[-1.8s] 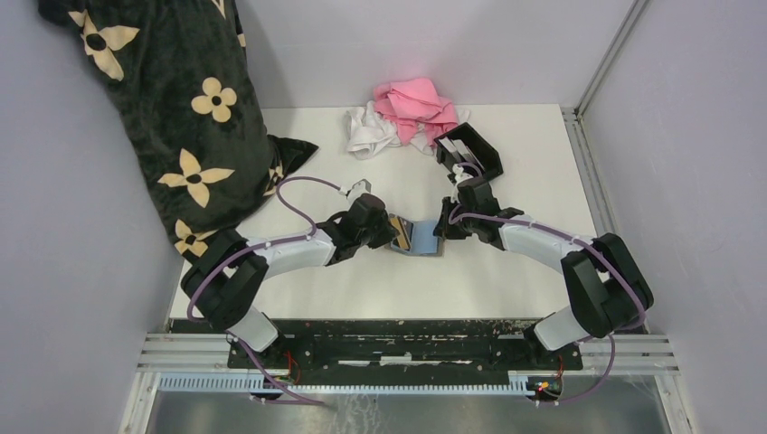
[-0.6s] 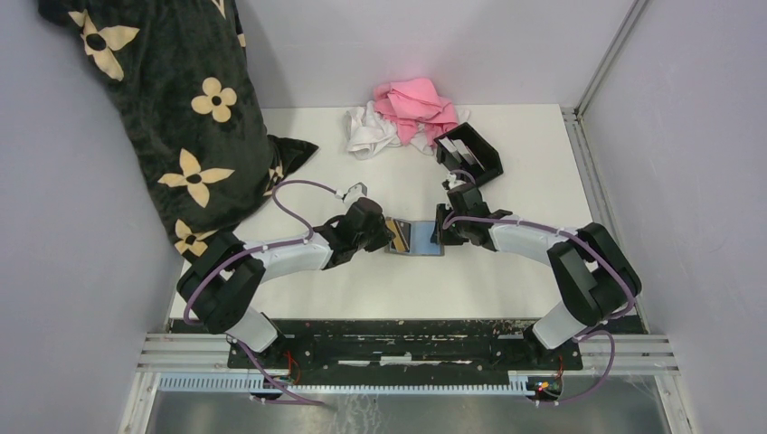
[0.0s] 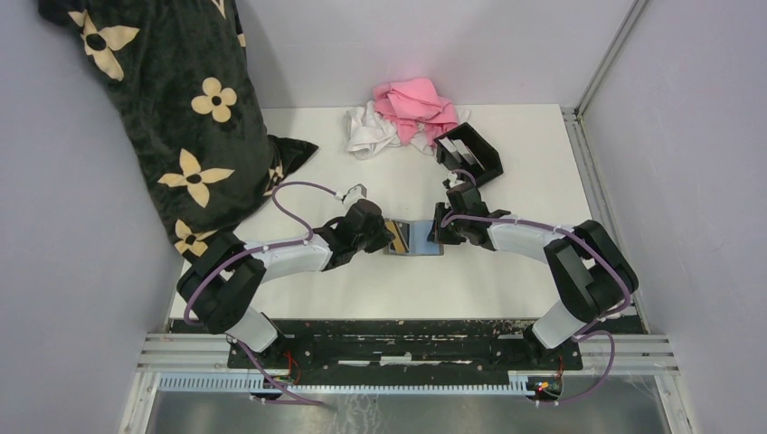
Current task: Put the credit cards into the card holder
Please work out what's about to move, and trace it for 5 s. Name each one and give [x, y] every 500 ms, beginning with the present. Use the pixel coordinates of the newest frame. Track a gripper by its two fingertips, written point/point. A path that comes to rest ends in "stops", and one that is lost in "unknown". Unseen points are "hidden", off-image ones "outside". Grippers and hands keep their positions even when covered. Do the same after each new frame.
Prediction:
robot's left gripper: [393, 235]/[393, 235] [399, 233]/[399, 233] [399, 233]/[399, 233] [401, 233]/[401, 233] [398, 234]/[398, 234] [400, 234]/[400, 234] [403, 233]/[403, 233] [404, 233]/[404, 233] [405, 234]/[405, 234] stops

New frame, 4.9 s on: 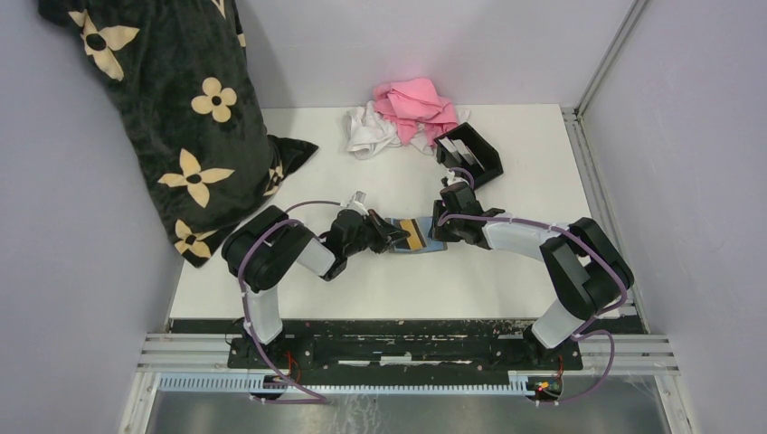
gold credit card with black stripe: [411, 234] [413, 234] [415, 235] [418, 234] [421, 234] [425, 235] stops
robot's right gripper: [431, 234]/[438, 234] [431, 234]/[438, 234] [432, 234]/[438, 234] [431, 234]/[438, 235] [431, 235]/[439, 235] [431, 238]/[444, 238] [437, 238]/[451, 237] [441, 238]/[451, 237] [446, 237]/[449, 237] stops

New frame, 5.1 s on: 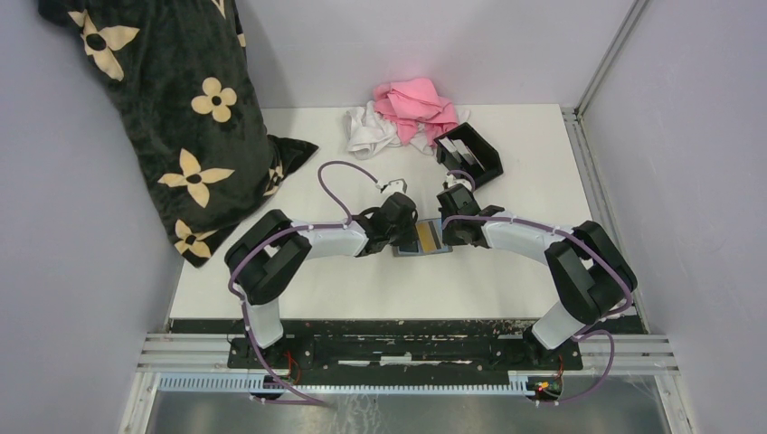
robot's left gripper: [416, 234]/[416, 234] [418, 234]/[418, 234] [416, 237]/[416, 237] [418, 234]/[418, 234] [419, 234]/[419, 234] [419, 233]/[419, 233] [418, 226]/[418, 226] [400, 214]/[403, 214] [367, 206]/[389, 202] stops
robot's right gripper: [448, 238]/[449, 238] [448, 238]/[449, 238] [448, 238]/[449, 238] [448, 238]/[449, 238] [447, 237]/[448, 237] [447, 238]/[448, 238] [445, 238]/[451, 237] [445, 225]/[457, 223] [449, 192]/[479, 187] [466, 140]/[498, 140] [463, 133]/[486, 133]

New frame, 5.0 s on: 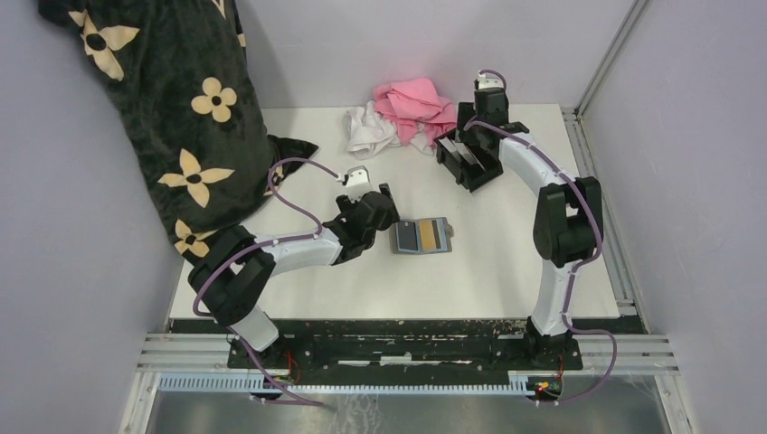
robot's left gripper: [365, 211]/[391, 203] [370, 211]/[393, 204] [373, 211]/[396, 205] [374, 212]/[397, 205] [375, 211]/[398, 205] [391, 182]/[413, 175] [419, 177]/[437, 173] [432, 175]/[447, 172] [436, 180]/[450, 177] stops
robot's right gripper: [463, 133]/[485, 134] [464, 142]/[481, 144] [462, 143]/[473, 145] [462, 145]/[465, 146] [462, 145]/[462, 145] [458, 148]/[469, 150] [459, 149]/[471, 151] [460, 151]/[469, 152] [461, 152]/[465, 153] [462, 152]/[464, 152] [463, 146]/[465, 146]

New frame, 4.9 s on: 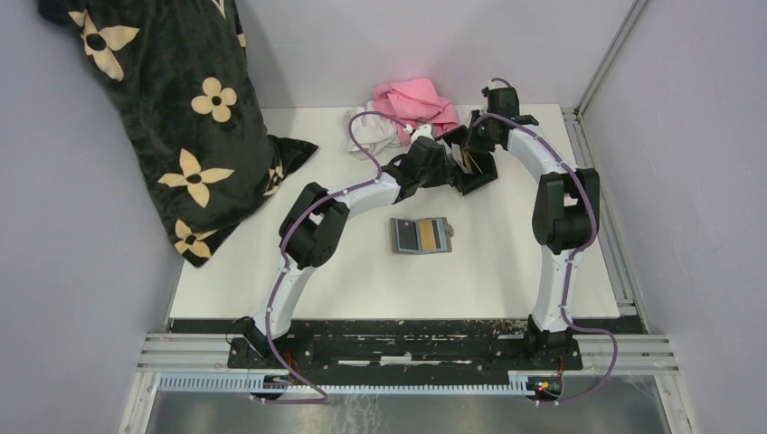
gold credit card with black stripe: [467, 158] [465, 155] [466, 154] [467, 151] [469, 152] [472, 188] [471, 230] [463, 253] [454, 255] [449, 252] [448, 251]
robot's left gripper: [439, 177]/[453, 175] [439, 177]/[453, 175] [434, 182]/[448, 180] [430, 173]/[444, 171] [421, 174]/[436, 171] [412, 186]/[426, 184] [429, 208]/[443, 210] [442, 223]/[454, 229] [447, 231]/[452, 238] [448, 242]/[450, 248] [447, 247]/[448, 249]
robot's right gripper: [463, 147]/[465, 148] [466, 141]/[466, 141] [470, 142]/[470, 142] [471, 136]/[471, 136] [476, 134]/[476, 134] [484, 178]/[484, 178] [480, 215]/[480, 215] [472, 240]/[472, 240] [464, 241]/[464, 241] [458, 237]/[458, 237] [457, 233]/[457, 233]

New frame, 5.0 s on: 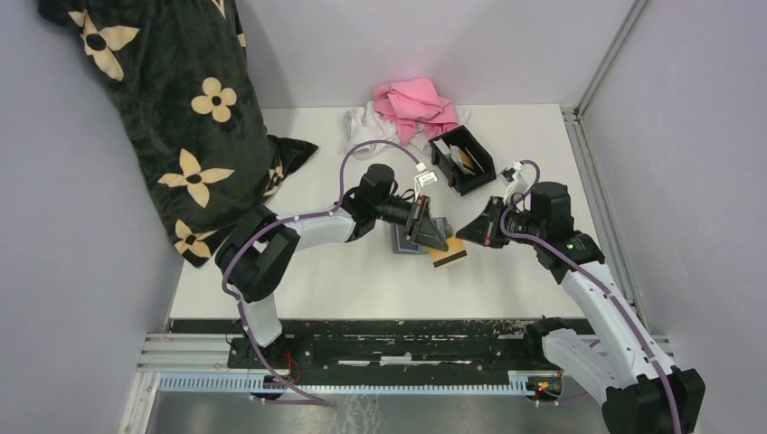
gold credit card with black stripe: [448, 251] [449, 246] [447, 228] [441, 209] [440, 200] [442, 198] [441, 201] [440, 205] [438, 209] [434, 217] [440, 225]
robot's left gripper: [447, 247]/[448, 249] [448, 243]/[448, 243] [446, 227]/[446, 227] [439, 206]/[439, 206] [438, 197]/[438, 197] [441, 196]/[441, 196] [443, 194]/[443, 194] [445, 196]/[445, 196] [432, 209]/[434, 205] [411, 215]/[415, 212] [404, 230]/[409, 229]
robot's right gripper: [457, 233]/[457, 233] [458, 227]/[461, 227] [473, 211]/[481, 212] [484, 190]/[512, 197] [474, 189]/[492, 196] [457, 188]/[468, 194] [453, 194]/[462, 200] [448, 199]/[451, 201] [448, 206]/[448, 206] [436, 216]/[436, 216] [440, 226]/[440, 226]

